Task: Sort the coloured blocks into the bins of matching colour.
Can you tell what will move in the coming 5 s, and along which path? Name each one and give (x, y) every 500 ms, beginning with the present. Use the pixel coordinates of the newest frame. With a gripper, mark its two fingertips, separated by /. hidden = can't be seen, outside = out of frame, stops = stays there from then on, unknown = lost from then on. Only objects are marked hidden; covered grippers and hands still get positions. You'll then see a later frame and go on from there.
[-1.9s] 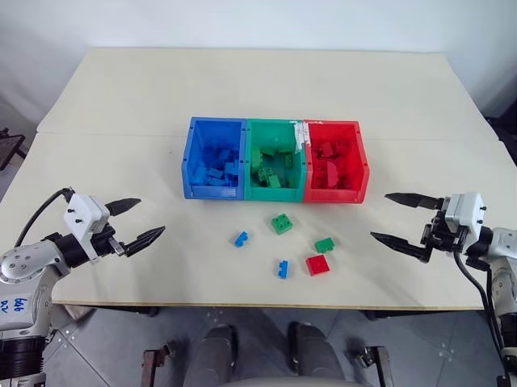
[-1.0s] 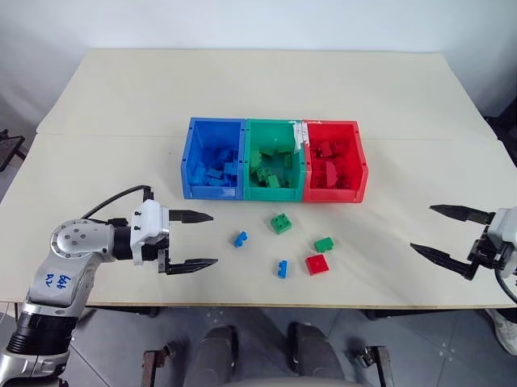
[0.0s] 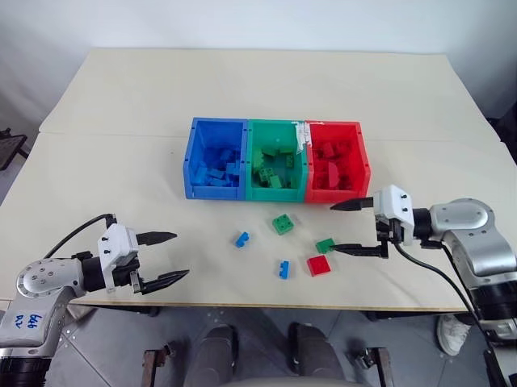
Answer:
small green block: (326, 246) (325, 246) (331, 230) (290, 159) (281, 157) (276, 162) stops
red square block: (318, 265) (316, 266) (314, 265) (313, 266) (315, 267) (310, 264) (308, 264) (313, 268) (313, 265) (343, 176) (322, 168)
left gripper: (178, 235)/(190, 270) (190, 225)/(202, 265) (197, 218)/(210, 257) (177, 215)/(197, 246) (181, 208)/(202, 239) (209, 215)/(219, 252) (211, 226)/(218, 264) (189, 236)/(199, 274) (191, 236)/(202, 276) (197, 215)/(213, 251) (193, 212)/(212, 246)
right gripper: (330, 208)/(329, 247) (316, 224)/(323, 255) (324, 220)/(325, 238) (288, 150)/(280, 166) (299, 138)/(288, 168) (382, 193)/(371, 229) (390, 228)/(384, 266) (326, 244)/(331, 285) (306, 253)/(312, 276) (344, 167)/(333, 187) (332, 147)/(320, 178)

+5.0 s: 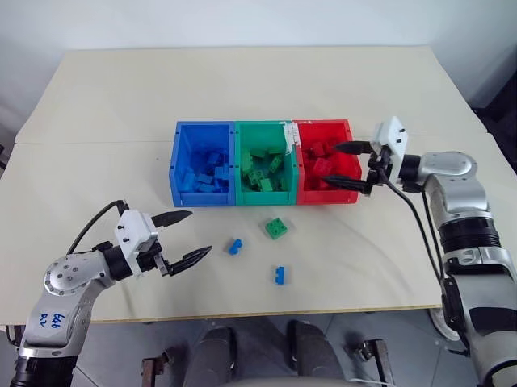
small green block: (275, 164) (279, 164) (275, 164) (271, 164) (268, 164) (264, 163) (269, 162) stops
red square block: (322, 168) (326, 168) (322, 168) (318, 168) (315, 166) (311, 164) (314, 164) (317, 164) (313, 162) stops
green square block: (275, 228) (279, 228) (276, 229) (273, 230) (272, 230) (272, 216) (265, 185) (262, 166) stops
left gripper: (193, 212)/(212, 246) (203, 213)/(218, 248) (184, 217)/(202, 251) (165, 222)/(185, 254) (162, 221)/(183, 254) (163, 219)/(187, 252) (172, 216)/(195, 248) (185, 211)/(205, 246) (200, 211)/(213, 249) (178, 233)/(194, 270) (179, 235)/(195, 273)
right gripper: (332, 147)/(320, 178) (407, 189)/(397, 227) (343, 199)/(340, 236) (279, 208)/(284, 246) (265, 216)/(270, 244) (267, 206)/(266, 227) (275, 165)/(269, 195) (313, 160)/(308, 200) (379, 200)/(369, 238) (327, 232)/(332, 275) (281, 244)/(284, 284)

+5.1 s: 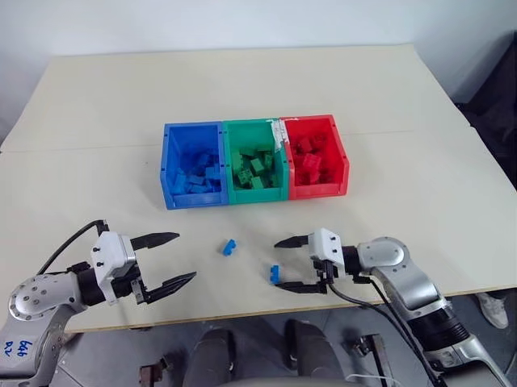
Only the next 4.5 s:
narrow blue block: (275, 274) (242, 219) (208, 164) (191, 165) (193, 165) (192, 166) (196, 166) hidden hidden hidden
narrow blue block: (229, 248) (227, 248) (225, 248) (223, 252) (225, 250) (225, 249) (227, 249) (221, 220) (210, 170) (204, 143)
left gripper: (180, 235)/(197, 273) (166, 237)/(187, 270) (151, 239)/(177, 268) (153, 230)/(181, 258) (167, 214)/(191, 244) (136, 222)/(159, 251) (210, 228)/(224, 262) (219, 205)/(232, 231) (207, 162)/(221, 176) (200, 136)/(214, 145)
right gripper: (274, 246)/(275, 285) (244, 200)/(240, 229) (213, 154)/(205, 173) (205, 134)/(192, 174) (317, 174)/(314, 215) (364, 199)/(362, 240) (354, 207)/(353, 250) (353, 207)/(350, 250) (353, 203)/(348, 245) (352, 200)/(346, 242)

